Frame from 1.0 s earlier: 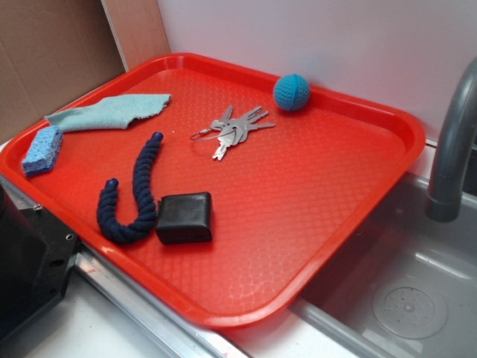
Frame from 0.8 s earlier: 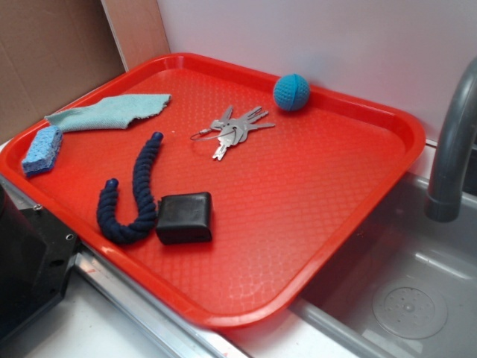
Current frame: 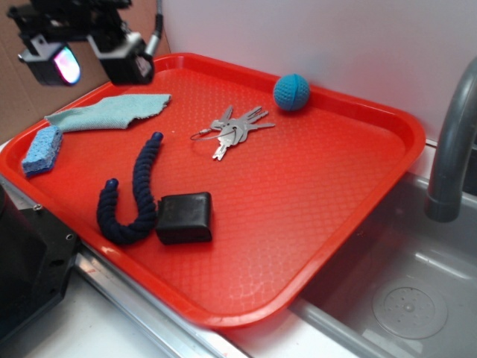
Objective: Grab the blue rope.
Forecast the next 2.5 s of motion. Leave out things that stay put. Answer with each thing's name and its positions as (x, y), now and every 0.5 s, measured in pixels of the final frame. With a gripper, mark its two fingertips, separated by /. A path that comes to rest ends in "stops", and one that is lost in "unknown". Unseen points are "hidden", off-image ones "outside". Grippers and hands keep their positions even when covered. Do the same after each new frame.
dark blue rope: (139, 198) (139, 198) (139, 198) (139, 198) (135, 199) (124, 202)
robot's right gripper: (74, 73)/(131, 73) (144, 120)/(197, 123) (127, 142)/(176, 151) (129, 153)/(175, 162) (135, 178)/(174, 188) (120, 189)/(138, 196)

